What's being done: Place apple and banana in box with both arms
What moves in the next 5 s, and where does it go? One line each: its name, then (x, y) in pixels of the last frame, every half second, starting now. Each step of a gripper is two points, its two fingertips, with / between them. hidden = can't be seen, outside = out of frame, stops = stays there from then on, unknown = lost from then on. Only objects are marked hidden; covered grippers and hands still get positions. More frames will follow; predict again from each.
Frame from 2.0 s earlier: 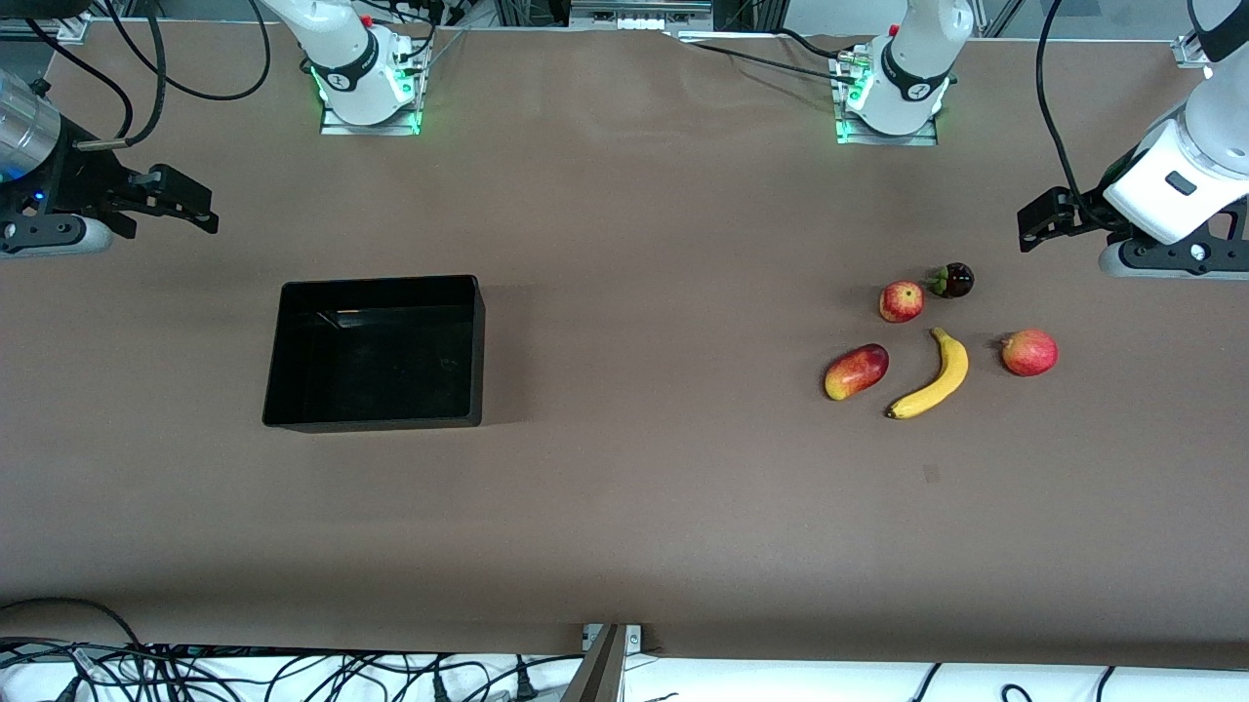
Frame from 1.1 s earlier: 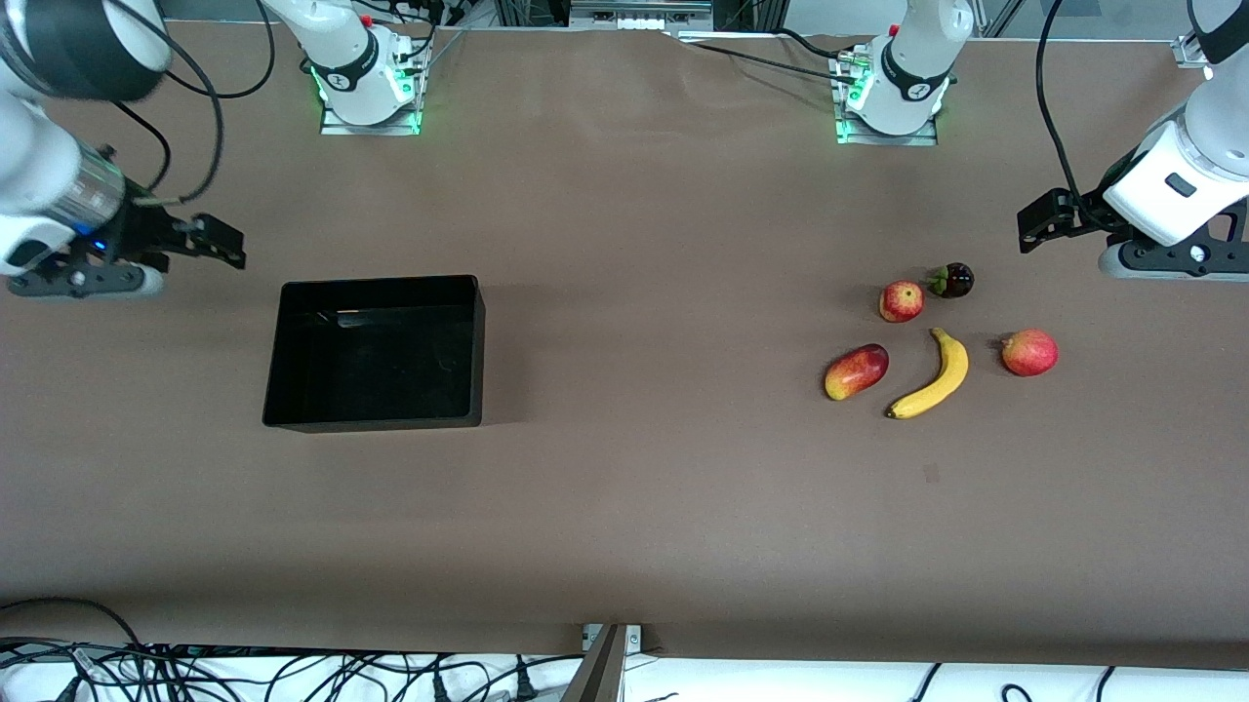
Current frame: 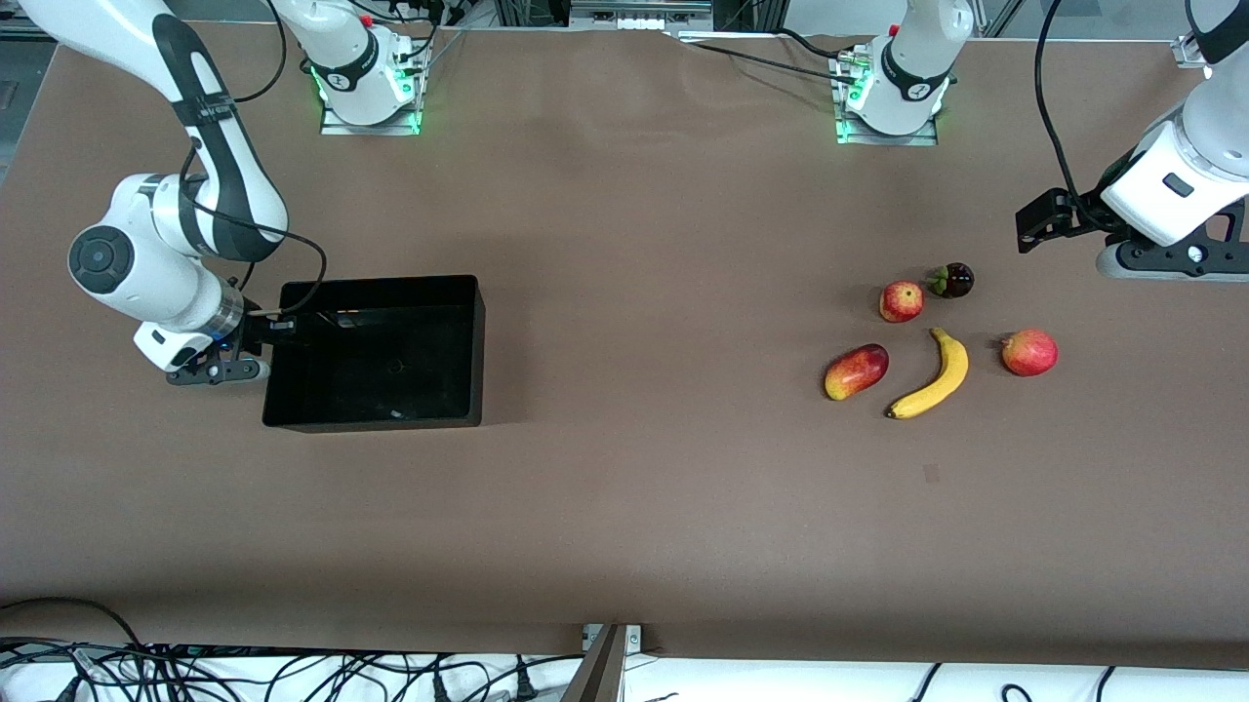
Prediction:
black box: (375, 353) (375, 353) (378, 348) (416, 343) (521, 341) (584, 347) (643, 353) (663, 356) stops
robot's left gripper: (1022, 246)/(1102, 248) (1022, 246)/(1102, 248) (1021, 248)/(1102, 250) (1021, 246)/(1101, 248) (1006, 236)/(1082, 238) (952, 269)/(1015, 271) (906, 294)/(957, 296) (887, 295)/(937, 297) (884, 293)/(934, 295) (887, 293)/(922, 299) (833, 313)/(873, 328)
robot's right gripper: (257, 349)/(306, 345) (276, 351)/(291, 349) (283, 349)/(285, 348) (317, 350)/(319, 349) (422, 344)/(424, 344) (553, 341)/(555, 340) (565, 349)/(568, 349) (559, 352)/(581, 352) (485, 356)/(541, 358) (284, 290)/(349, 290) (205, 250)/(275, 249)

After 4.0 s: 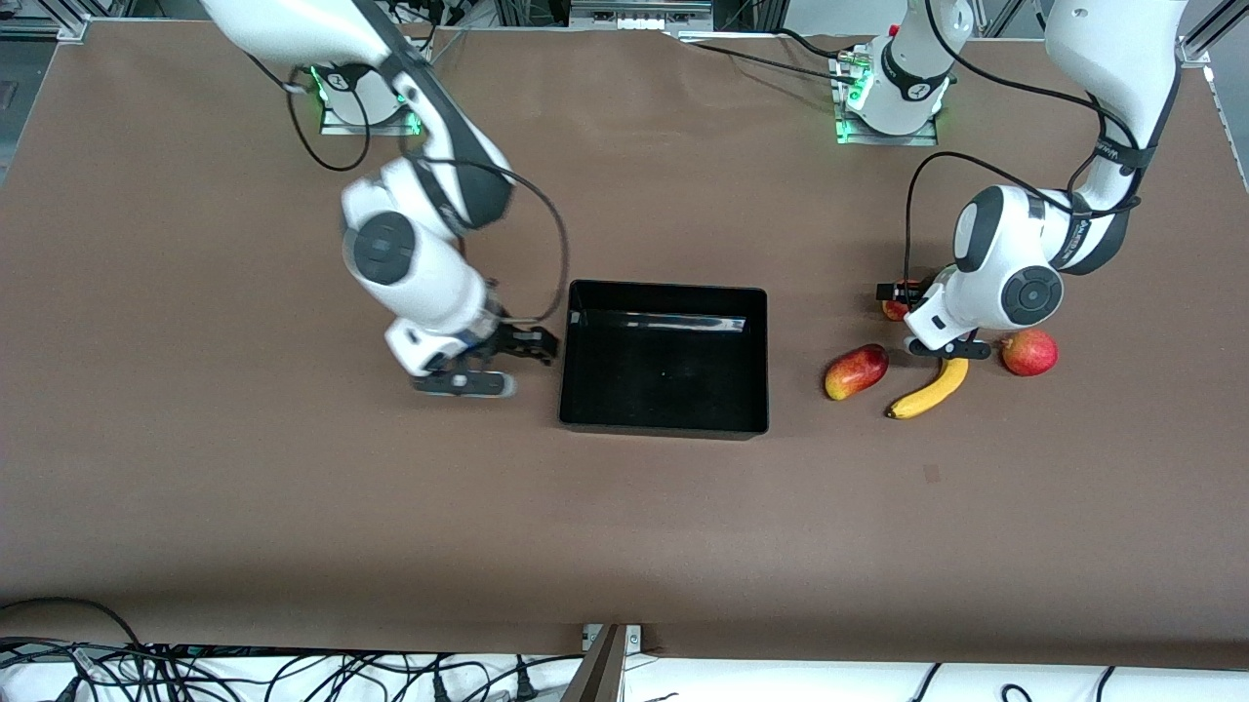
red apple: (900, 302) hidden hidden hidden hidden hidden hidden (714, 333) stops
robot's left gripper: (884, 293)/(933, 295) (888, 293)/(922, 299) (829, 313)/(869, 329) (710, 320)/(749, 320) (693, 328)/(728, 322) (698, 333)/(751, 324) (831, 346)/(892, 338) (900, 356)/(955, 380) (921, 371)/(960, 408) (921, 378)/(941, 401) (936, 377)/(948, 394)
robot's right gripper: (481, 355)/(537, 358) (280, 288)/(345, 288) (204, 250)/(274, 249) (191, 249)/(264, 249) (184, 250)/(256, 250) stops

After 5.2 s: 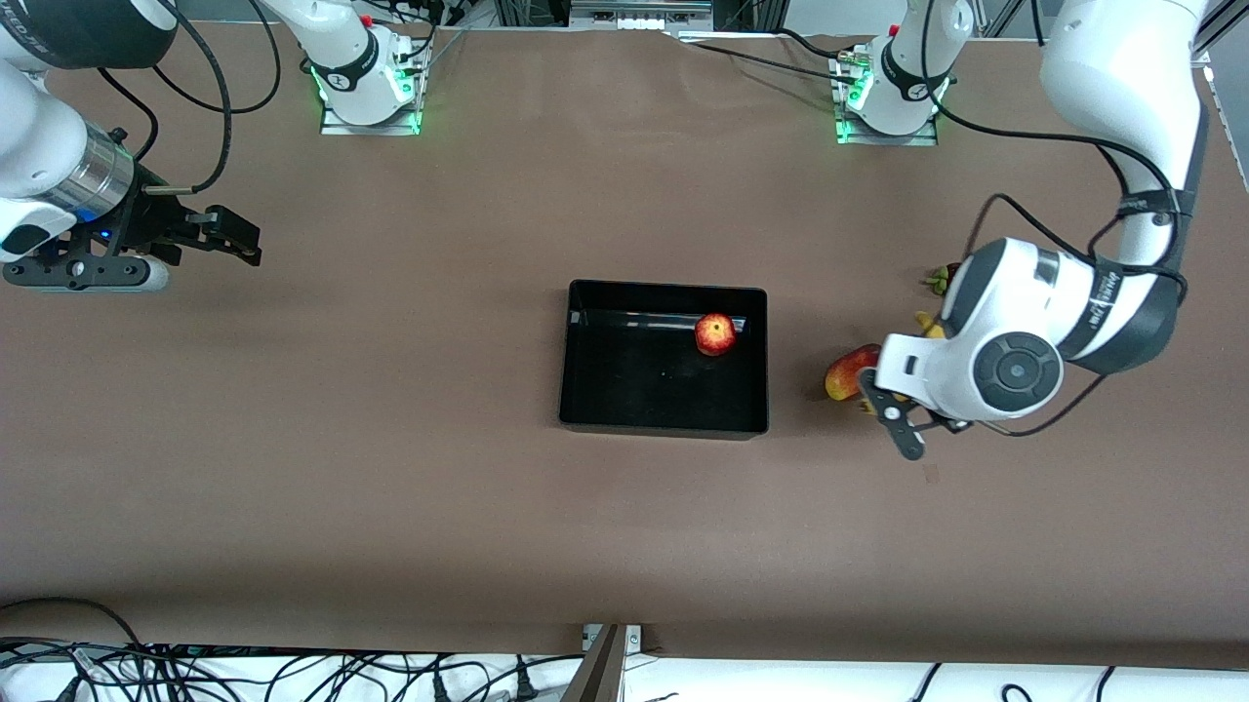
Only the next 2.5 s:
yellow banana: (917, 367) (771, 358) (630, 349) stops
robot's left gripper: (906, 375)/(918, 394) (737, 342)/(756, 350) (631, 349)/(650, 355) (635, 350)/(653, 356) (652, 356)/(705, 371) (864, 336)/(932, 336)

